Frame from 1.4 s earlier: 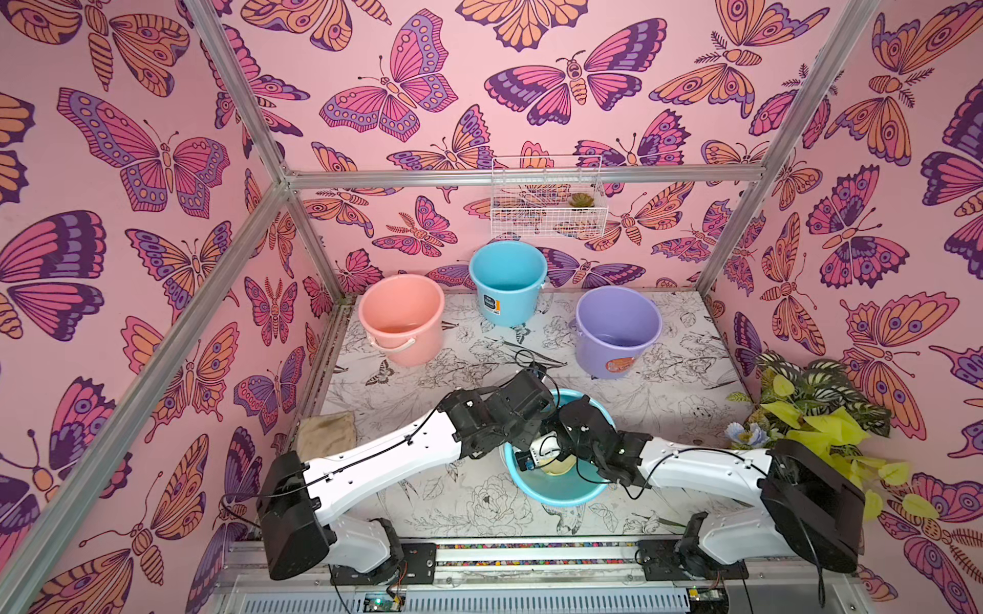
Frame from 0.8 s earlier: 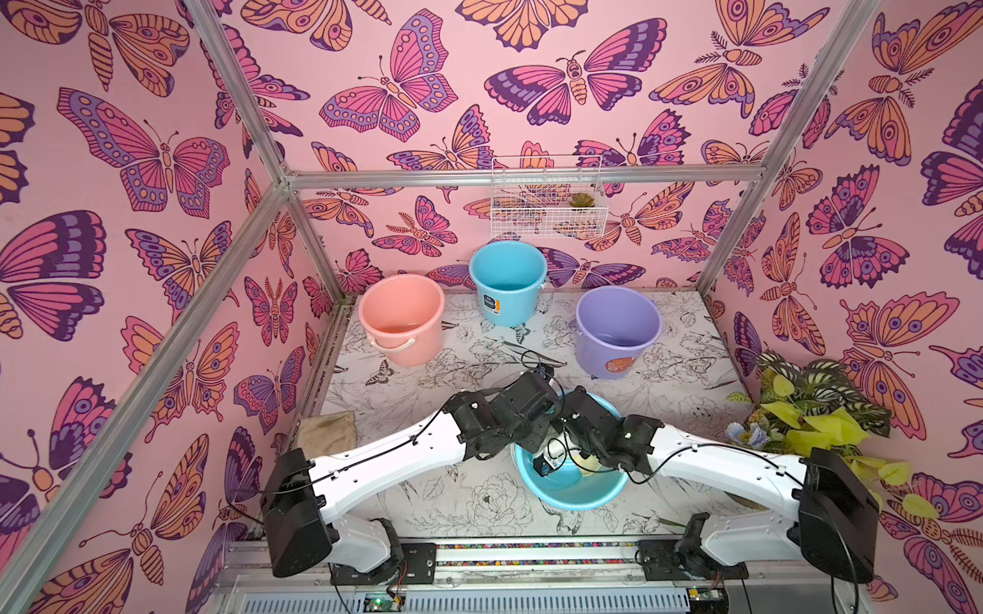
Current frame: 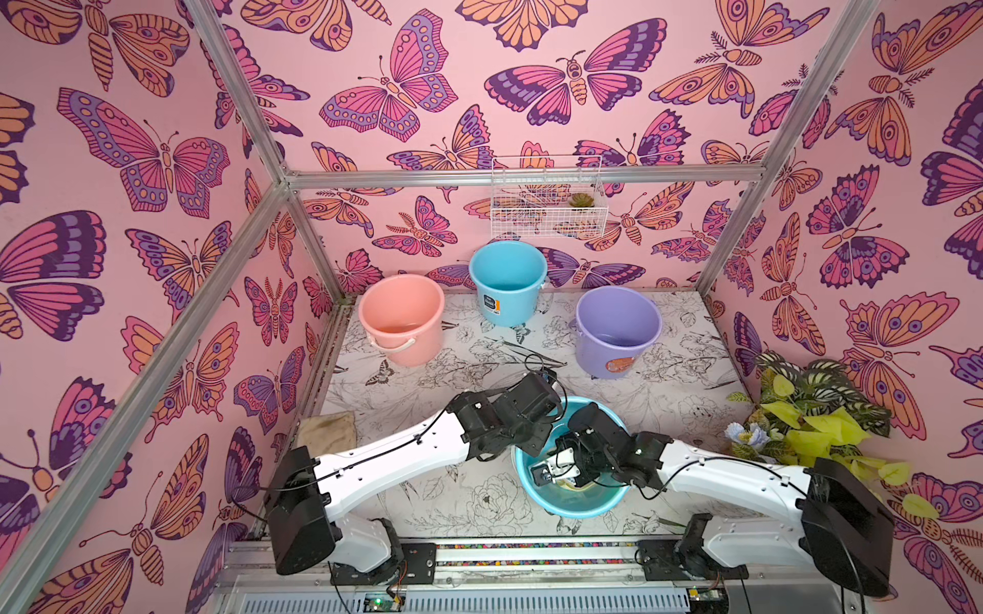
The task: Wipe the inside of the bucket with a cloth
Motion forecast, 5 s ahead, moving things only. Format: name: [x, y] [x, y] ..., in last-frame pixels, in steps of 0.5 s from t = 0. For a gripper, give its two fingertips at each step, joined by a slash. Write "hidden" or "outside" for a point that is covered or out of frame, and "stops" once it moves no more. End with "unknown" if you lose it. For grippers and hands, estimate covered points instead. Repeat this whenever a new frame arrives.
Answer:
yellow cloth: [574, 476] [577, 471] [579, 465] [582, 467] [573, 469] [558, 461] [564, 455] [579, 462] [577, 470] [561, 461] [561, 453]
robot's right gripper: [550, 458]/[549, 455] [534, 425]/[533, 423] [549, 412]/[548, 410] [578, 441]/[576, 439] [553, 461]/[552, 458] [534, 425]/[534, 423] [548, 414]/[547, 412] [570, 433]/[568, 431] [564, 460]/[562, 458] [532, 436]/[531, 433] [546, 412]/[545, 410]

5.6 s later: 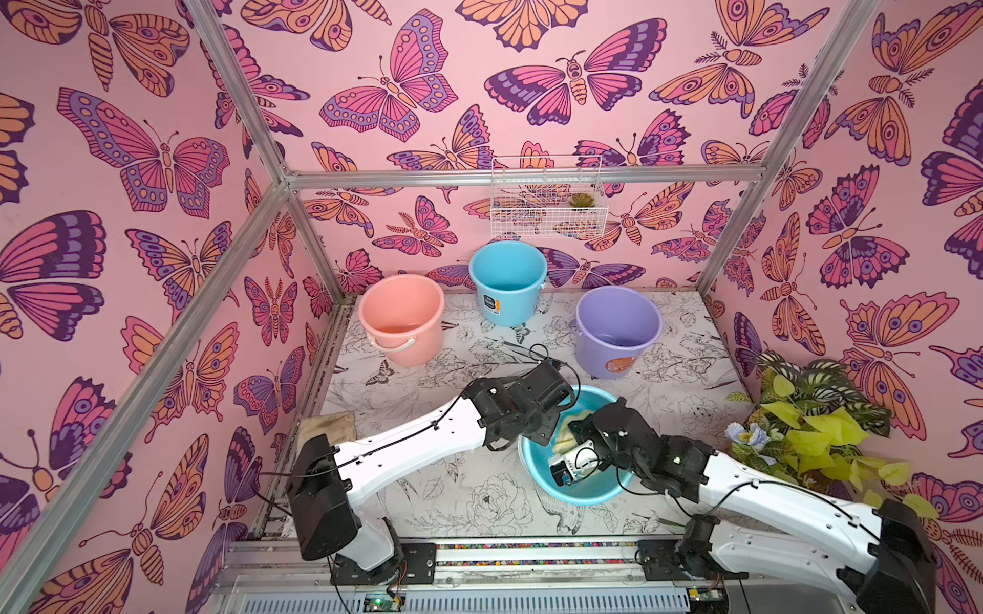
yellow cloth: [571, 437] [570, 419] [565, 418] [559, 419] [561, 457] [562, 467] [574, 454] [572, 443] [569, 435] [566, 451] [562, 467]
robot's right gripper: [572, 427]/[570, 425] [560, 406]/[559, 404] [553, 401]/[552, 399] [548, 405]/[547, 403] [545, 422]/[543, 420] [545, 436]/[544, 434] [554, 422]/[553, 419] [564, 408]/[563, 406] [567, 416]/[565, 414] [559, 431]/[557, 429] [546, 436]/[544, 434]

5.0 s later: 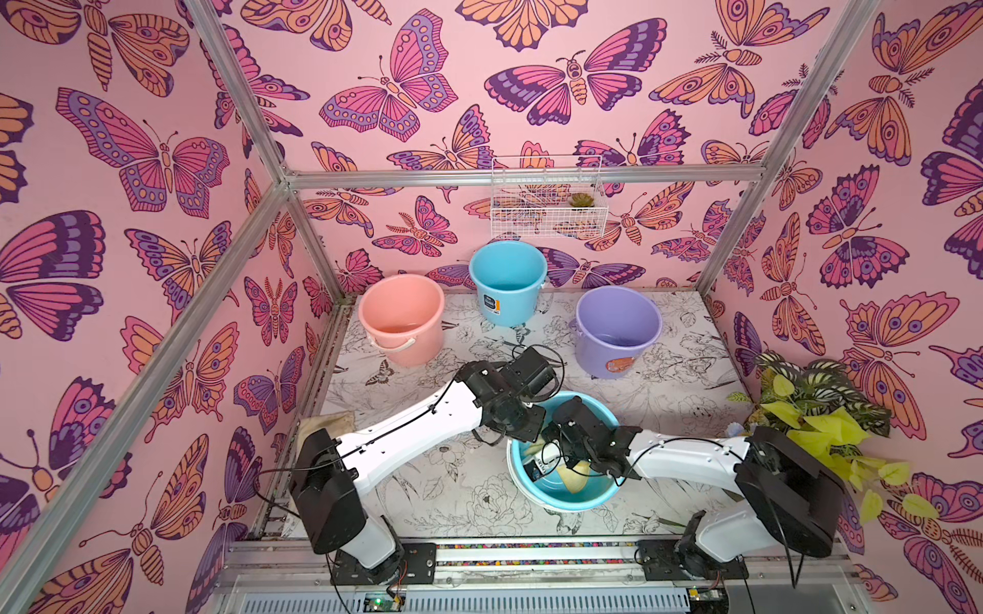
yellow cloth: [562, 467] [572, 453] [582, 443] [582, 449] [578, 461] [576, 471] [578, 475] [584, 467] [587, 461] [591, 457] [584, 463]
robot's right gripper: [546, 436]/[544, 434] [558, 428]/[557, 426] [575, 418]/[574, 416] [589, 429]/[587, 427] [573, 444]/[571, 441] [570, 452]/[568, 449] [571, 455]/[570, 452] [580, 446]/[578, 443] [585, 437]/[585, 434] [590, 439]/[592, 436] [590, 464]/[593, 463]

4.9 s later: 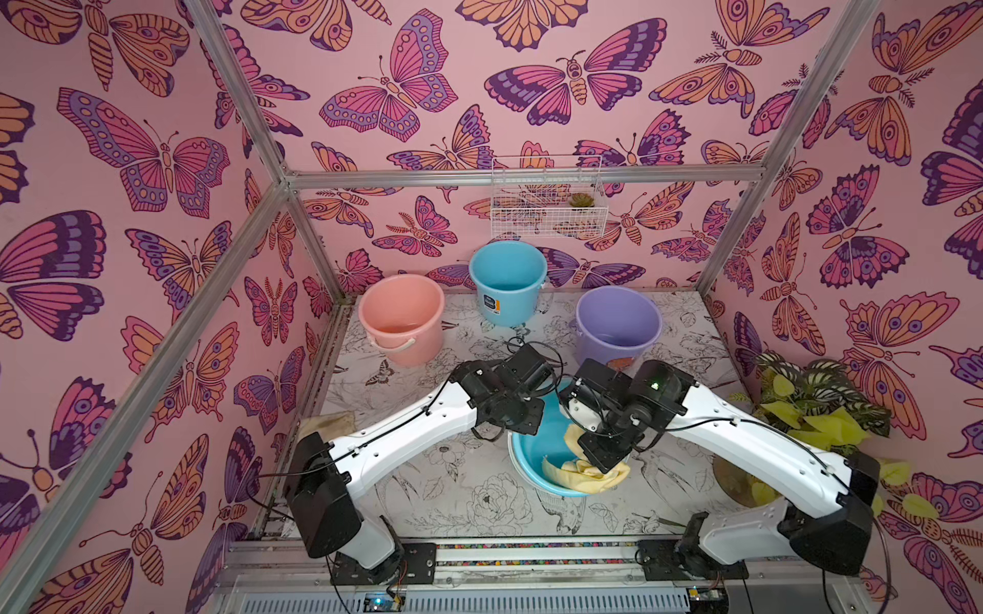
turquoise bucket: [568, 437] [574, 433] [571, 434] [572, 434] [572, 433] [573, 433] [562, 425] [559, 421] [561, 418] [569, 418] [573, 422]
yellow cloth: [587, 464] [573, 461] [567, 464] [561, 458] [556, 453] [550, 448] [539, 442] [536, 441] [539, 439] [546, 433] [556, 422]
robot's right gripper: [592, 462]/[594, 460] [578, 466]/[581, 465] [572, 473]/[575, 472] [559, 474]/[561, 472] [556, 459]/[558, 459] [536, 456]/[539, 457] [525, 444]/[527, 445] [524, 443]/[527, 445] [529, 442]/[531, 443] [537, 432]/[539, 433] [549, 411]/[551, 410]

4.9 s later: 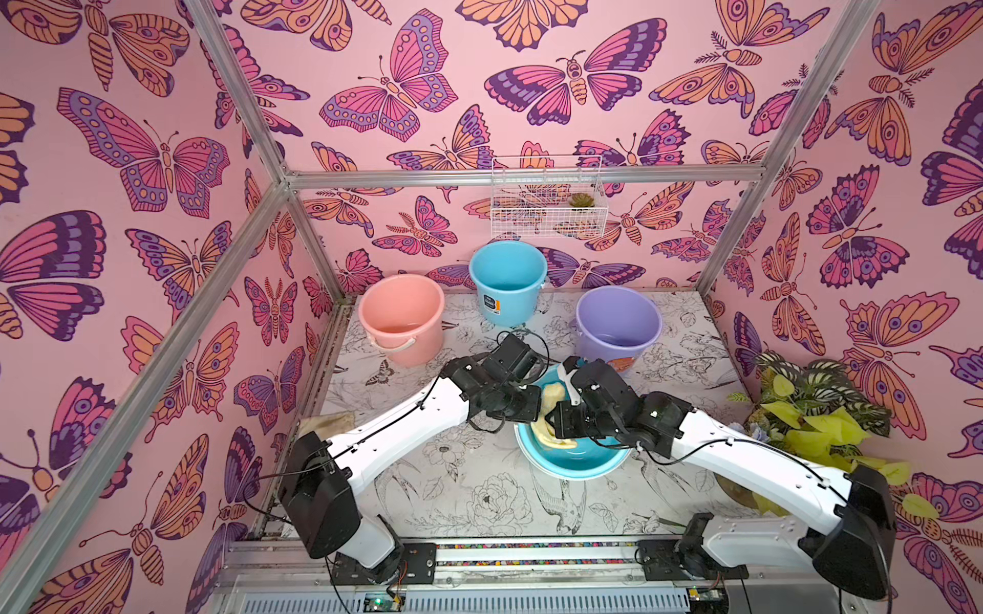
turquoise bucket: [573, 422] [574, 421] [576, 428] [570, 441] [565, 445] [559, 447] [558, 448] [562, 447] stops
yellow cloth: [551, 419] [573, 436] [576, 410] [558, 404] [545, 416] [534, 441] [530, 451] [540, 437] [551, 423] [569, 426] [574, 445]
robot's left gripper: [530, 411]/[535, 412] [531, 411]/[536, 411] [535, 417]/[539, 417] [528, 425]/[532, 426] [523, 427]/[527, 428] [519, 427]/[523, 429] [516, 430]/[521, 431] [521, 427]/[525, 428] stops
robot's right gripper: [547, 419]/[549, 419] [567, 409]/[568, 406] [569, 404]/[568, 403] [551, 396]/[549, 395] [538, 408]/[536, 407] [530, 428]/[528, 427] [526, 439]/[524, 437] [533, 435]/[531, 433] [545, 416]/[543, 414] [571, 415]/[569, 414] [570, 426]/[568, 424]

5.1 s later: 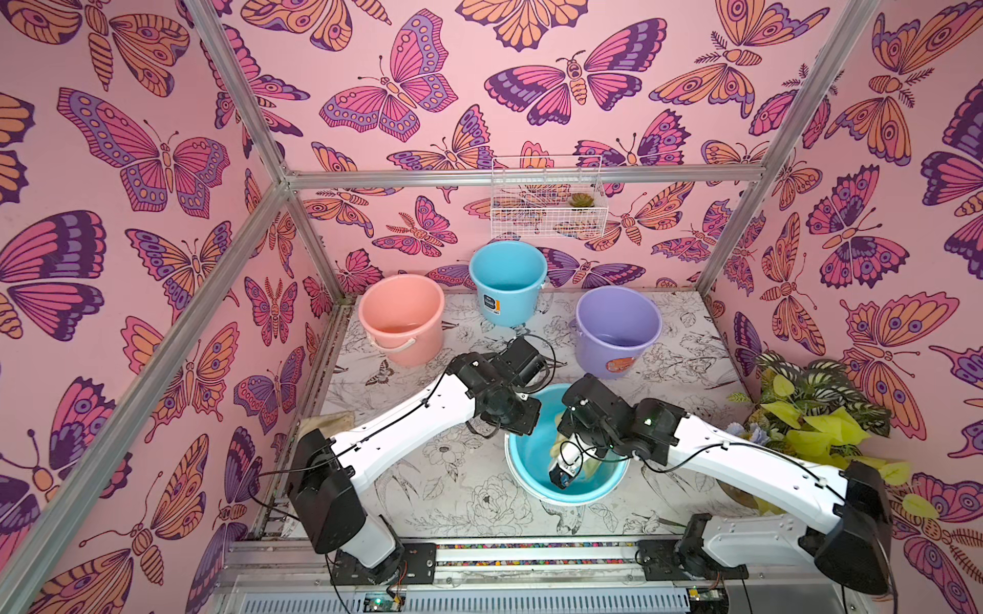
yellow cloth: [574, 450] [582, 464] [567, 456] [551, 448] [536, 441] [568, 426] [586, 455] [556, 477] [532, 452] [563, 427] [579, 421]
robot's right gripper: [567, 427]/[565, 425] [559, 437]/[557, 435] [545, 442]/[543, 440] [547, 432]/[545, 430] [530, 420]/[528, 419] [562, 407]/[560, 406] [601, 444]/[599, 442] [568, 480]/[566, 476] [534, 439]/[532, 435] [549, 394]/[548, 392] [587, 401]/[586, 399]

